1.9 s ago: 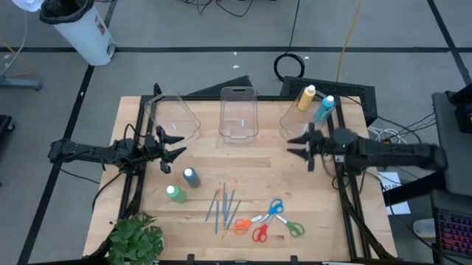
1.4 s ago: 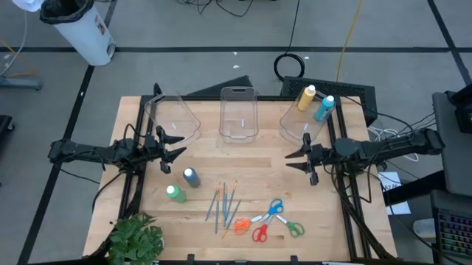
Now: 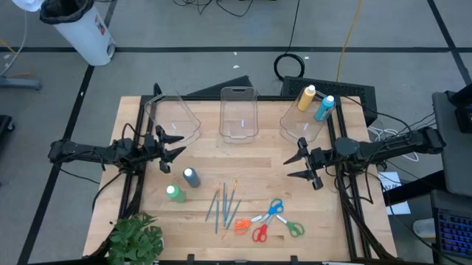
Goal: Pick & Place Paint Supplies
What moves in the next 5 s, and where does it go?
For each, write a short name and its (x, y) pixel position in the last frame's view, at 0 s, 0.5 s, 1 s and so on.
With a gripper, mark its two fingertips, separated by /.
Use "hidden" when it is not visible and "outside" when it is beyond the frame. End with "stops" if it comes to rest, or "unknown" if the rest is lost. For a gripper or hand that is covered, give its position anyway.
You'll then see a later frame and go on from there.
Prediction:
gray paint bottle: (192, 177) (192, 177) (192, 177) (192, 178) (196, 176) (217, 166) (234, 167) (237, 168) stops
robot's left gripper: (184, 138)/(186, 147) (184, 137)/(185, 146) (192, 157)/(190, 171) (194, 170)/(193, 182) (195, 170)/(195, 176) (218, 155)/(219, 161) (240, 161)/(240, 168) (243, 156)/(243, 171) (221, 145)/(226, 164) (225, 158)/(229, 175) (233, 161)/(238, 177)
robot's right gripper: (287, 174)/(284, 164) (288, 172)/(285, 162) (285, 164)/(283, 153) stops

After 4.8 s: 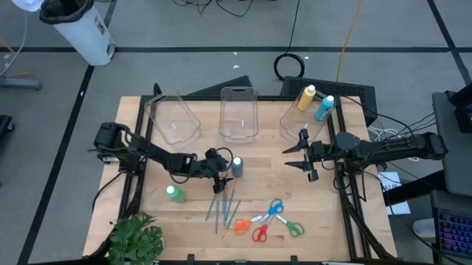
gray paint bottle: (237, 166) (237, 165) (237, 165) (237, 164) (241, 162) (252, 160) (254, 160) (254, 159) (254, 158) (255, 157) (275, 137)
robot's left gripper: (229, 163)/(234, 179) (235, 161)/(239, 176) (239, 161)/(242, 173) (239, 161)/(242, 173) (243, 160)/(245, 167) (254, 158)/(255, 166) (255, 156)/(257, 164) (254, 156)/(256, 164) (254, 156)/(256, 164) (253, 155)/(256, 166) (250, 145)/(253, 164)
robot's right gripper: (285, 162)/(283, 153) (285, 162)/(283, 153) (285, 162)/(283, 153) (285, 162)/(283, 153) (285, 162)/(283, 153) (281, 148)/(282, 139) (267, 158)/(268, 143) (256, 162)/(257, 148) (255, 160)/(256, 151) (255, 157)/(256, 153) (275, 133)/(277, 129)

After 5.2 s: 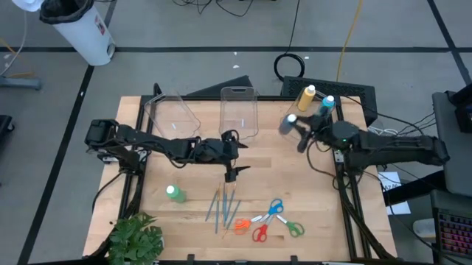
gray paint bottle: (288, 124) (295, 127) (303, 130) (300, 127) (294, 123) (290, 121) stops
robot's left gripper: (248, 146)/(251, 165) (246, 140)/(249, 159) (247, 141)/(250, 159) (247, 141)/(250, 159) (247, 141)/(250, 159) (247, 141)/(250, 159) (246, 142)/(250, 159) (241, 143)/(244, 161) (195, 151)/(199, 169) (156, 167)/(167, 181) (151, 180)/(163, 194)
robot's right gripper: (291, 120)/(294, 117) (306, 120)/(310, 117) (305, 126)/(308, 124) (302, 122)/(305, 120) (295, 118)/(298, 115) (290, 117)/(293, 115) (287, 118)/(291, 115) (287, 117)/(295, 111) (288, 122)/(297, 113) (287, 123)/(295, 114) (286, 125)/(294, 116)

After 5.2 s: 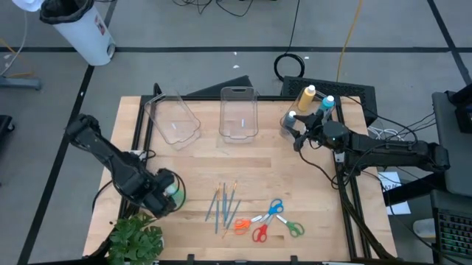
green paint bottle: (176, 194) (179, 194) (184, 188) (205, 173) (219, 164) (222, 165) (223, 163) (223, 163) (223, 163) (232, 160) (242, 157)
robot's left gripper: (156, 186)/(167, 200) (171, 186)/(181, 201) (176, 186)/(181, 194) (201, 167)/(205, 175) (212, 157)/(216, 165) (217, 156)/(221, 169) (216, 148)/(221, 165) (215, 160)/(220, 175) (219, 162)/(224, 176) (224, 158)/(228, 166) (240, 159)/(243, 166)
robot's right gripper: (286, 126)/(293, 117) (286, 126)/(293, 117) (286, 126)/(293, 117) (285, 127)/(291, 117) (284, 127)/(291, 118) (284, 127)/(291, 118) (285, 128)/(291, 118) (284, 128)/(290, 119) (284, 128)/(290, 119) (284, 128)/(290, 119) (279, 140)/(282, 129)

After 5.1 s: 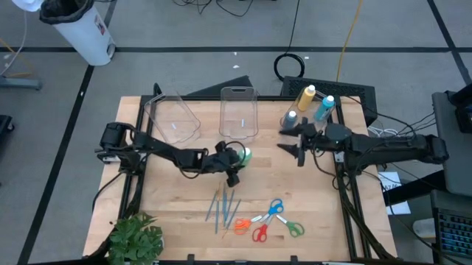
green paint bottle: (244, 156) (246, 154) (246, 154) (251, 151) (268, 140) (292, 127) (300, 129) (305, 131) (305, 134) stops
robot's left gripper: (242, 158)/(245, 165) (244, 156)/(247, 163) (244, 156)/(247, 163) (245, 156)/(248, 165) (243, 150)/(248, 164) (245, 150)/(249, 164) (245, 149)/(250, 164) (245, 149)/(250, 164) (245, 149)/(250, 164) (245, 149)/(250, 164) (245, 153)/(249, 168)
robot's right gripper: (277, 145)/(279, 133) (255, 159)/(256, 146) (247, 156)/(248, 145) (247, 153)/(247, 149) (270, 134)/(272, 130) (307, 119)/(310, 114) (311, 121)/(314, 118) (305, 129)/(308, 126) (306, 131)/(309, 128) (304, 132)/(311, 126) (301, 126)/(308, 118)

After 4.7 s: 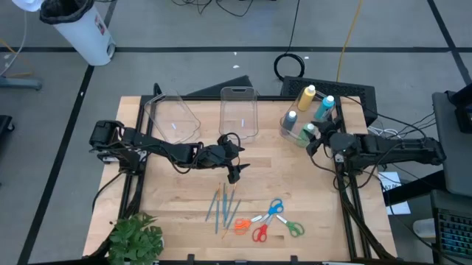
blue paintbrush: (212, 203) (212, 203) (212, 203) (212, 203) (212, 203) (210, 202) (203, 198) (209, 182) (224, 149) (227, 110) (229, 108)
robot's left gripper: (245, 149)/(250, 164) (239, 167)/(241, 182) (215, 174)/(222, 185) (214, 176)/(221, 188) (211, 179)/(217, 189) (213, 183)/(215, 186) (215, 184)/(215, 184) (222, 165)/(222, 165) (234, 136)/(234, 136) (232, 95)/(232, 95) (235, 92)/(235, 92)
robot's right gripper: (304, 129)/(311, 122) (299, 128)/(305, 120) (298, 127)/(304, 118) (298, 128)/(303, 119) (297, 129)/(303, 119) (297, 129)/(303, 119) (296, 129)/(301, 120) stops

